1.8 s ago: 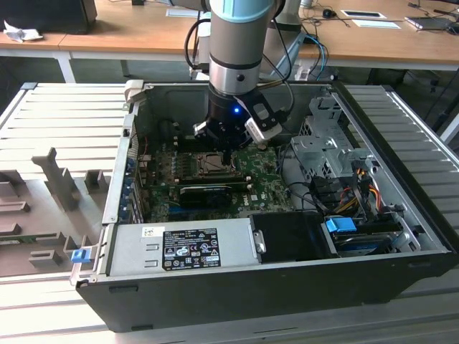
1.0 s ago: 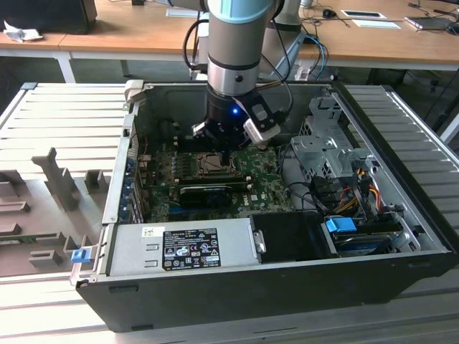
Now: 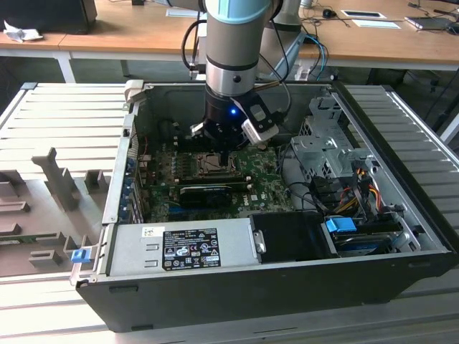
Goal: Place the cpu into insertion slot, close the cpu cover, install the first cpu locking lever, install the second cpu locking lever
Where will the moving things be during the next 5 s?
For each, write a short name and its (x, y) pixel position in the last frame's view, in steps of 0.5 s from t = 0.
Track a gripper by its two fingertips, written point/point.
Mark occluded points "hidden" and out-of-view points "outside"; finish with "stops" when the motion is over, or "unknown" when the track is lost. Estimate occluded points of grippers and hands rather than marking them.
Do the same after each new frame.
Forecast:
gripper: (226, 170)/(225, 170) (226, 170)/(225, 170) (226, 170)/(225, 170) (226, 171)/(225, 171) (225, 172)/(225, 172) (224, 170)/(224, 170) (224, 171)/(224, 171) (224, 173)/(224, 173) (224, 174)/(224, 174) (223, 174)/(223, 174) (214, 175)/(213, 175)

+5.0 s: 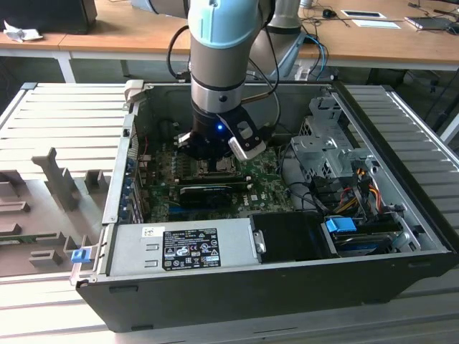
gripper: (214, 175)/(213, 175) (213, 175)/(213, 175) (212, 176)/(211, 176) (207, 177)/(206, 177) (205, 178)/(205, 178) (204, 180)/(203, 180) (204, 179)/(203, 179) (202, 180)/(202, 180) (201, 182)/(200, 182) stops

